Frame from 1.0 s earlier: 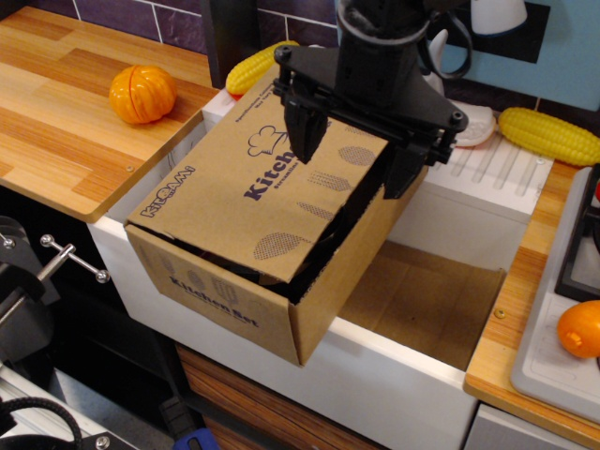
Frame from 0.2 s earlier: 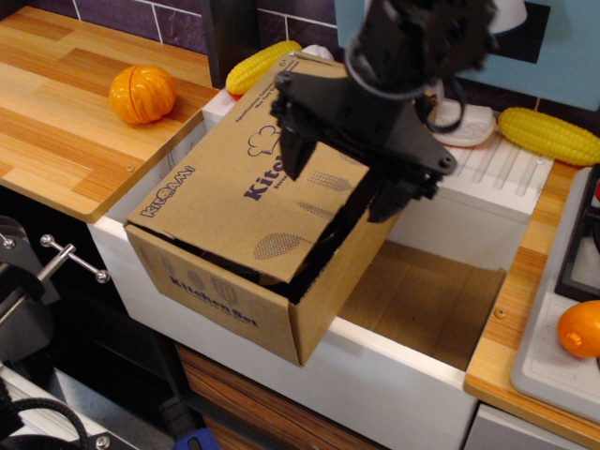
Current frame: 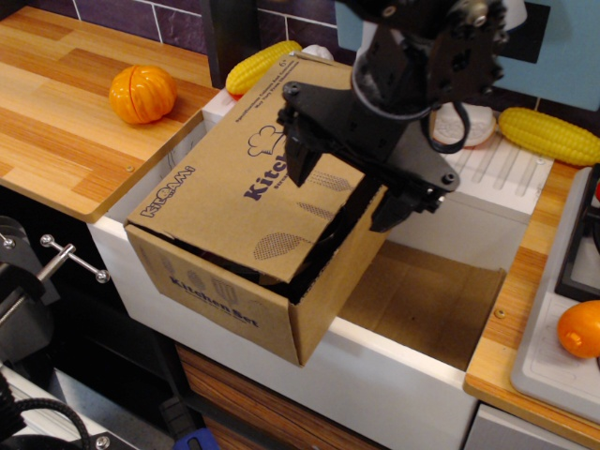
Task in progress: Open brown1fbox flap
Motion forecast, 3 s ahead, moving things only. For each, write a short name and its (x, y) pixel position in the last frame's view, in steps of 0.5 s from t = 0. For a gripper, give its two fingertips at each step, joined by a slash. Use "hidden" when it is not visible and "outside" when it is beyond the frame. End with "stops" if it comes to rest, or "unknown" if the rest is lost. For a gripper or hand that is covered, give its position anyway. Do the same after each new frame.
brown cardboard box: (274, 206) (274, 206) (274, 206) (273, 205) (269, 202) (261, 192) (246, 178)
black robot gripper: (297, 186)/(373, 231) (285, 191)/(357, 235) (283, 193)/(350, 235) (273, 180)/(336, 229) (247, 146)/(307, 205) (178, 60)/(232, 128) (23, 39)/(62, 98)

